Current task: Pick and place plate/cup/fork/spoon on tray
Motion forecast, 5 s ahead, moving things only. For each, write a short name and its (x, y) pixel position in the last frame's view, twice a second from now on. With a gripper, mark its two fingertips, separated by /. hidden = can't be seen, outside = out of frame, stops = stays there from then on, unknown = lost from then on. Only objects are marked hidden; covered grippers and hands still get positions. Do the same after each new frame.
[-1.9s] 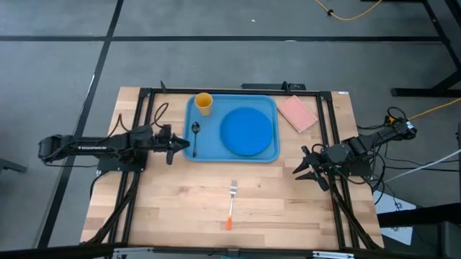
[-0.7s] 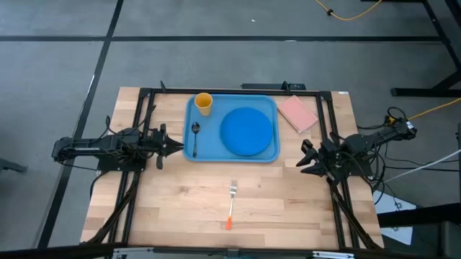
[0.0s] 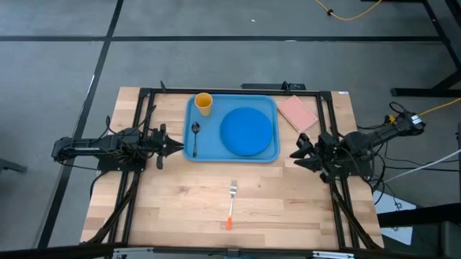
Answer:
fork with orange handle: (231, 205) (231, 205) (231, 205) (231, 205) (231, 205) (231, 205) (232, 205) (236, 204) (238, 199) (230, 182) (207, 150)
robot's right gripper: (294, 163)/(291, 157) (252, 178)/(253, 174) (234, 188)/(237, 185) (233, 201)/(238, 200) (229, 202)/(235, 201) (227, 204)/(233, 204) (233, 200)/(238, 201) (239, 192)/(244, 192) (241, 191)/(242, 191) (231, 176)/(232, 176) (208, 142)/(208, 142)

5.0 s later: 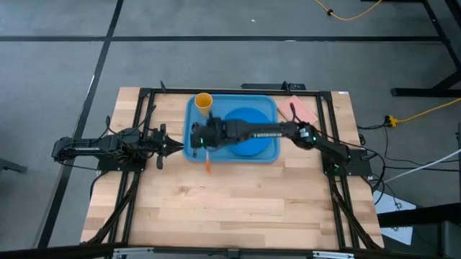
fork with orange handle: (207, 150) (209, 140) stops
robot's right gripper: (208, 142)/(208, 142) (209, 131)/(209, 131) (211, 129)/(211, 129) (208, 128)/(210, 128) (210, 129)/(212, 129) (210, 129)/(212, 129) (209, 129)/(211, 129) (208, 130)/(210, 130) (208, 130)/(211, 130) (198, 134)/(202, 133) (182, 148)/(184, 143)

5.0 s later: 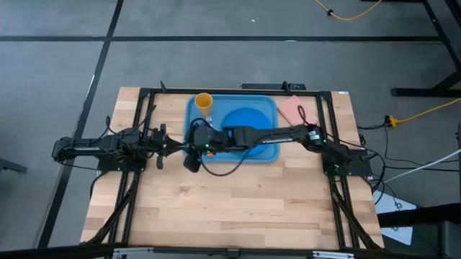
robot's right gripper: (182, 148)/(184, 143) (184, 154)/(185, 149) (184, 155)/(186, 150) (189, 150)/(190, 145) (211, 144)/(211, 139) (250, 142)/(251, 137) (280, 130)/(281, 125) (295, 135)/(296, 130) (296, 145)/(295, 141) (289, 151)/(289, 148) (290, 157)/(289, 153)

